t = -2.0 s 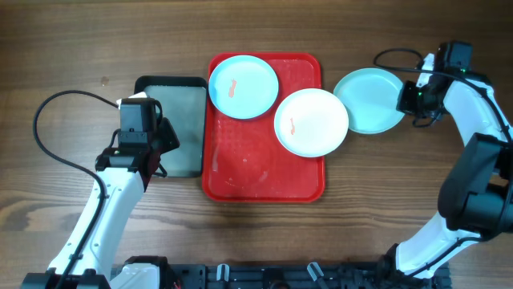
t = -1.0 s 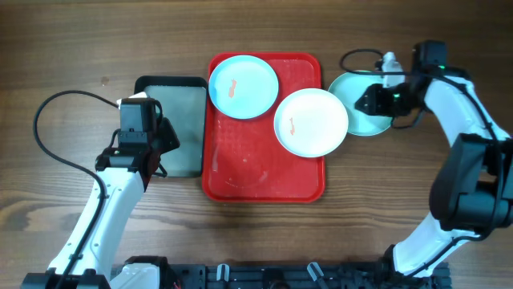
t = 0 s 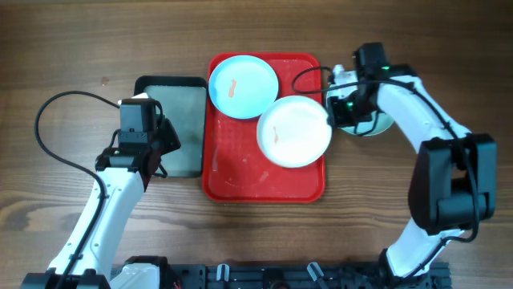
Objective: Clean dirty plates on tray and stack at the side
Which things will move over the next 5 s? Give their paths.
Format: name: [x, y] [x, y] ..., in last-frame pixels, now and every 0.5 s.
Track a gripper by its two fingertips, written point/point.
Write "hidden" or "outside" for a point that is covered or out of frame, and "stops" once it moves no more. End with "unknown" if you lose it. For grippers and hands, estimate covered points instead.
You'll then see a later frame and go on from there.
white plate: [294, 132] [259, 145] [250, 148] [246, 149] stops
green and yellow sponge: hidden hidden hidden hidden [213, 137] [220, 143] [221, 144] stops
robot's left gripper: [161, 133]/[162, 133] [163, 132]/[163, 132] [171, 128]/[171, 128] [190, 129]/[190, 129] [216, 141]/[216, 141] [222, 143]/[223, 143] [223, 144]/[223, 143] stops
robot's right gripper: [328, 122]/[328, 122] [290, 131]/[291, 131] [274, 131]/[275, 131] [271, 135]/[279, 134] [270, 132]/[279, 131] [265, 130]/[275, 127] [279, 115]/[287, 116] [277, 126]/[284, 127] [275, 136]/[282, 136] stops

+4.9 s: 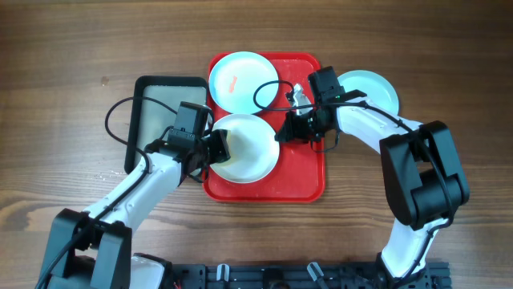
robot's right gripper: [276, 138]/[276, 138] [291, 128]/[292, 128] [279, 134]/[284, 133] [275, 134]/[280, 133] [274, 137]/[278, 136] [277, 139]/[278, 139] [277, 140]/[278, 140] stops

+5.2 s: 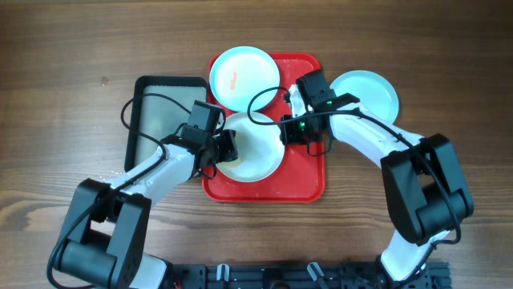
white plate: [248, 147] [248, 147] [248, 147] [248, 147] [246, 148] [245, 150] [243, 150] [241, 149] [243, 108] [202, 98] [171, 90]
green and yellow sponge: [230, 149] [236, 150] [245, 152] [258, 153] [248, 134] [199, 131] [174, 131] [158, 131] [162, 132] [164, 139] [165, 145]
robot's left gripper: [233, 149]/[233, 149] [241, 152]/[241, 152] [250, 154]/[250, 153] [263, 155]/[263, 155] [255, 131]/[255, 131] [198, 127]/[198, 127] [158, 130]/[158, 130] [158, 131]/[158, 131] [163, 133]/[163, 133] [168, 144]/[168, 144] [168, 146]/[168, 146]
robot's right gripper: [281, 138]/[281, 138] [280, 138]/[280, 138] [280, 138]/[280, 138] [280, 137]/[280, 137] [278, 138]/[278, 138] [272, 138]/[283, 138] [268, 142]/[278, 143] [274, 145]/[274, 145] [280, 99]/[280, 99] [247, 70]/[247, 70] [209, 79]/[209, 78]

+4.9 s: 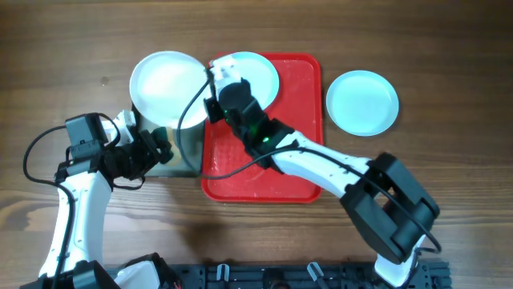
white plate: [170, 90] [173, 85] [171, 70] [171, 70] [176, 79] [184, 94] [197, 108] [212, 131] [234, 127] [292, 97] [340, 88]
robot's right gripper: [210, 77]/[210, 77] [205, 66]/[205, 66] [200, 50]/[200, 50] [199, 49]/[199, 49] [206, 69]/[206, 69] [217, 74]/[217, 74] [229, 87]/[230, 87] [243, 114]/[243, 114] [260, 122]/[261, 122] [331, 85]/[331, 85] [399, 93]/[399, 93]

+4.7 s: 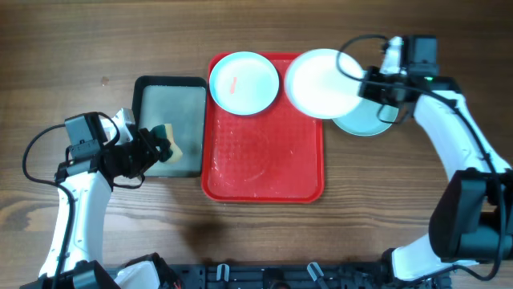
white plate: [325, 84] [350, 90] [369, 96] [362, 101] stops
light blue plate: [244, 83] [244, 83] [244, 83] [244, 83] [244, 83] [244, 83] [244, 83] [244, 83] [244, 87] [247, 108] [253, 140]
green and yellow sponge: [166, 144] [166, 144] [166, 144] [166, 144] [166, 144] [166, 144] [166, 144] [166, 144] [166, 144] [168, 141] [178, 129]
robot's left gripper: [167, 143]/[167, 143] [167, 143]/[167, 143] [167, 143]/[167, 143] [167, 143]/[167, 143] [167, 143]/[167, 143] [167, 143]/[168, 143] [168, 144]/[168, 144] [167, 143]/[167, 143] [167, 143]/[167, 143] [167, 143]/[167, 143] [179, 127]/[179, 127]
robot's right gripper: [363, 86]/[364, 86] [407, 98]/[407, 99] [406, 103]/[406, 104] [396, 101]/[405, 105] [355, 84]/[383, 93] [297, 83]/[305, 84] [273, 75]/[286, 74] [267, 76]/[282, 76] [271, 82]/[277, 82] [283, 97]/[284, 97] [285, 133]/[289, 133]

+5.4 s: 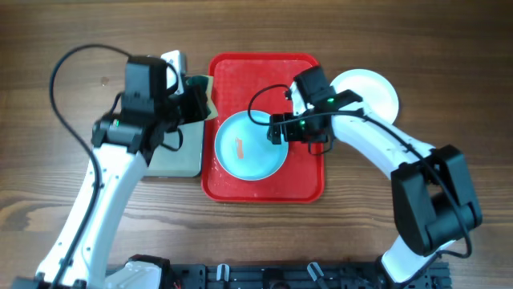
green and yellow sponge: [202, 97] [224, 107] [235, 124] [236, 126] [236, 127] [236, 127] [236, 127] [236, 127] [236, 130] [235, 135] [235, 139]
robot's left gripper: [204, 96]/[204, 96] [230, 107]/[230, 107] [240, 126]/[241, 126] [241, 124]/[242, 124] [240, 125]/[240, 125] [240, 125]/[240, 125] [240, 125]/[240, 125] [240, 125]/[240, 125] [239, 132]/[240, 132] [235, 138]/[235, 138] [236, 137]/[236, 137]
robot's right gripper: [269, 136]/[301, 135] [288, 127]/[315, 132] [299, 129]/[306, 130] [287, 138]/[294, 138] [287, 139]/[293, 140] [286, 140]/[292, 140] stops

